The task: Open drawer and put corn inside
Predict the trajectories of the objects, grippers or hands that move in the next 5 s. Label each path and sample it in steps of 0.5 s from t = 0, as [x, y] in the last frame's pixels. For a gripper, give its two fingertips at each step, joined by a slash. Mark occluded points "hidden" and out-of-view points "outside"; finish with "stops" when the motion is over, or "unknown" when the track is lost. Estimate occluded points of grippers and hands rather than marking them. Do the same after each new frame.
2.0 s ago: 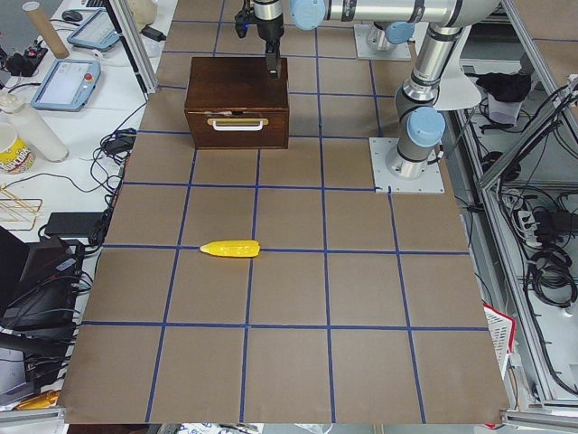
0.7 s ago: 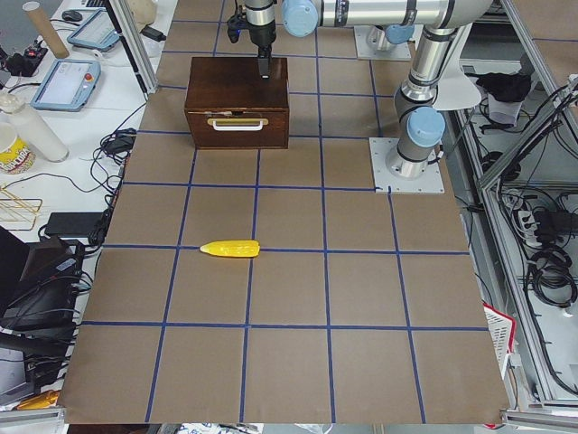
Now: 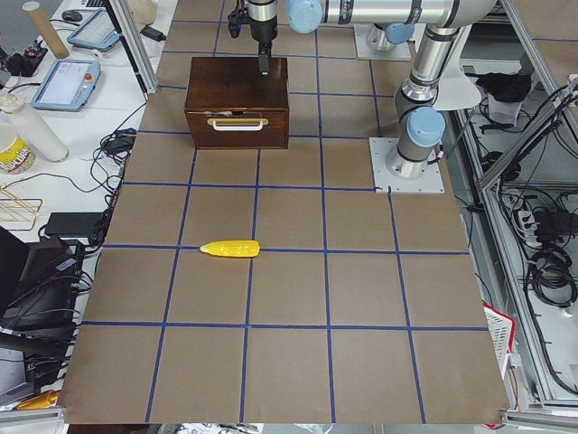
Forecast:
robot's left gripper: [266, 80]/[268, 62] [264, 85]/[265, 66] [263, 92]/[262, 72] [256, 111]/[256, 89] [248, 131]/[250, 108] [242, 143]/[243, 119] [242, 149]/[241, 125] [241, 149]/[239, 126] [238, 147]/[237, 123] [239, 149]/[238, 126] [239, 151]/[238, 128]

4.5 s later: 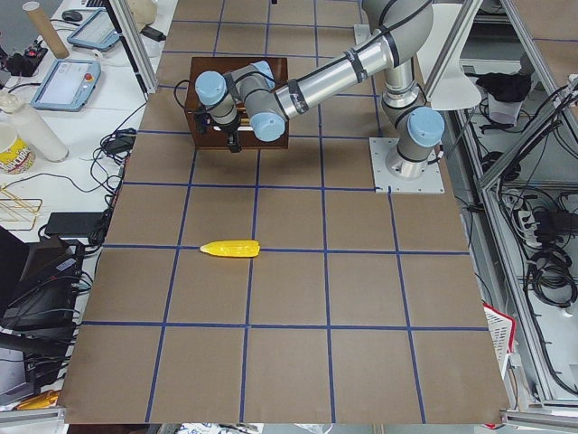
wooden drawer with white handle: [238, 111] [238, 111] [238, 111] [238, 114] [238, 117] [238, 120] [238, 123] [238, 126] [238, 130] [238, 135] [238, 139]
robot's left gripper: [239, 149]/[238, 126] [239, 151]/[238, 128] [239, 152]/[239, 129] [239, 155]/[239, 132] [238, 159]/[239, 136] [237, 163]/[239, 140] [237, 168]/[239, 144] [236, 169]/[239, 146] [236, 174]/[240, 150] [237, 180]/[241, 157] [236, 184]/[241, 160]

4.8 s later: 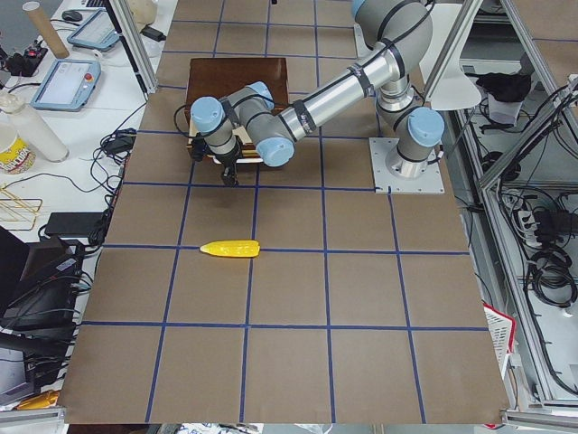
yellow corn cob: [231, 249] [231, 249] [231, 249] [231, 249] [231, 249] [231, 249] [231, 249] [231, 249] [230, 245] [225, 233] [219, 201]
robot's left gripper: [236, 183]/[241, 159] [235, 187]/[241, 164] [233, 188]/[239, 163] [231, 206]/[236, 180] [231, 234]/[235, 209] [231, 249]/[233, 224] [233, 258]/[234, 233] [232, 261]/[233, 239] [231, 255]/[231, 245] [227, 239]/[228, 231] [217, 208]/[218, 201]

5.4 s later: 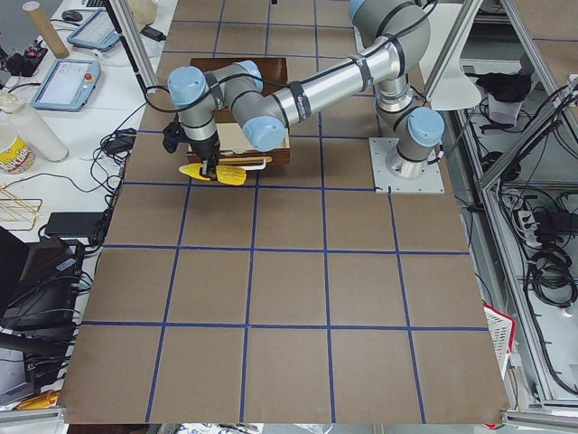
yellow corn cob: [214, 174] [216, 138] [223, 132] [229, 132] [229, 134] [229, 137] stops
robot's left gripper: [215, 179]/[216, 172] [218, 143]/[218, 137] [225, 134]/[225, 128] [231, 137]/[231, 131] [232, 140]/[232, 133] [230, 141]/[230, 122] [229, 126]/[228, 104] [228, 105]/[229, 83] [238, 81]/[241, 62] [251, 77]/[253, 59] [262, 80]/[264, 62]

